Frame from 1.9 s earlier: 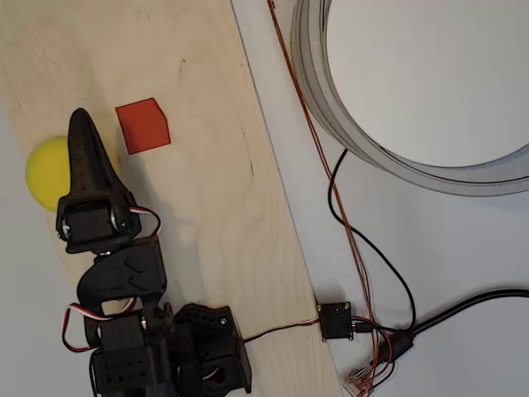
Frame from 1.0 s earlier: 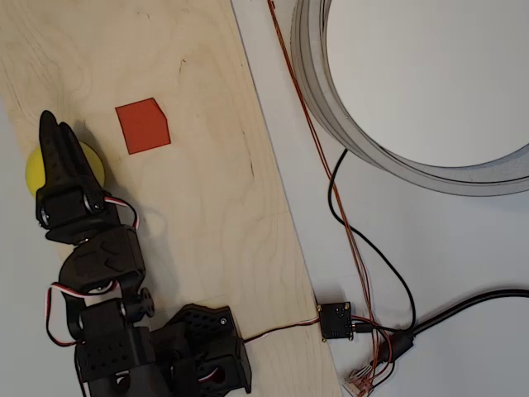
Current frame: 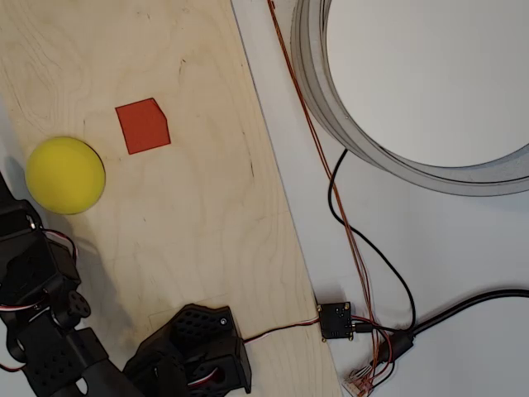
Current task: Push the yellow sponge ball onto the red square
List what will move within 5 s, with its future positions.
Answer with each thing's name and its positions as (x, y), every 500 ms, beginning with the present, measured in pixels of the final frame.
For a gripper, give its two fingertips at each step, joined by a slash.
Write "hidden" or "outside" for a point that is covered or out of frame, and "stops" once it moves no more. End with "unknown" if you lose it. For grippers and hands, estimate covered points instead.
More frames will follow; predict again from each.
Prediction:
yellow sponge ball: (65, 175) (65, 175) (65, 175) (70, 172) (81, 163) (88, 156) stops
gripper: outside (6, 174)/outside (13, 171)/(7, 141) (22, 160)/(17, 129) (39, 143)/(32, 112) (64, 115)/(54, 85) (57, 125)/(48, 95) (63, 167)/(59, 138) (60, 192)/(60, 163) (59, 194)/(60, 166) (63, 181)/(66, 153)

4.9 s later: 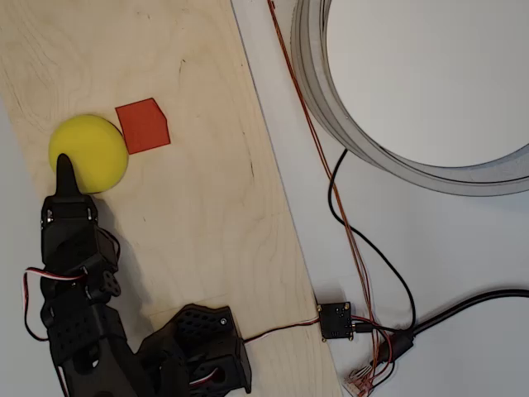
yellow sponge ball: (88, 154) (93, 147) (94, 141) (113, 115) (122, 103) stops
gripper: (62, 186)/(64, 158) (70, 170)/(74, 143) (71, 161)/(76, 134) (91, 145)/(95, 119) (109, 141)/(115, 116) (96, 154)/(103, 131) (96, 109)/(95, 88) (107, 60)/(105, 35) (111, 56)/(109, 31) (113, 65)/(114, 37) (112, 79)/(117, 51)

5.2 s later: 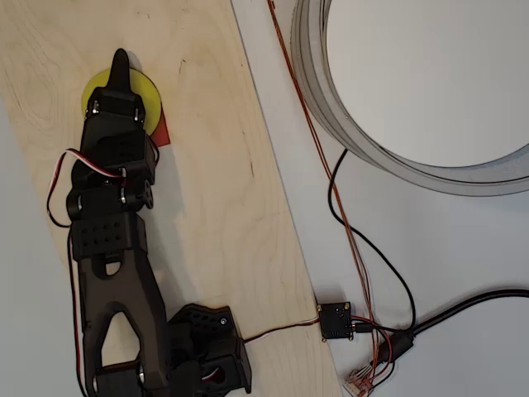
yellow sponge ball: (122, 108) (123, 116) (124, 122) (127, 130) (128, 131) (127, 130) (127, 130) (128, 129) (135, 126) stops
gripper: (114, 86)/(120, 59) (119, 104)/(125, 76) (122, 115)/(127, 88) (127, 128)/(132, 101) (124, 120)/(126, 92) (115, 112)/(113, 84) (78, 131)/(82, 103) (81, 133)/(86, 106) (94, 129)/(98, 102) (97, 129)/(101, 102) (81, 129)/(85, 102)

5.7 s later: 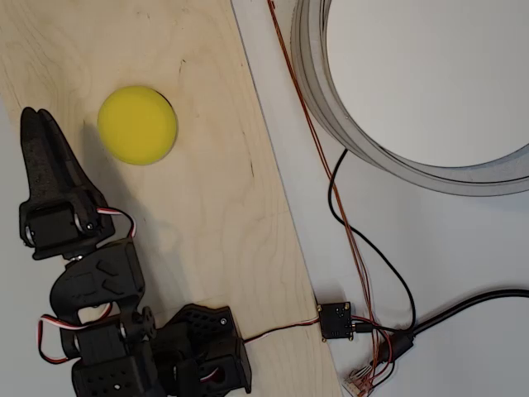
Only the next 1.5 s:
gripper: (39, 108)/(29, 107) (55, 105)/(27, 108) (79, 94)/(78, 94) (39, 115)/outside

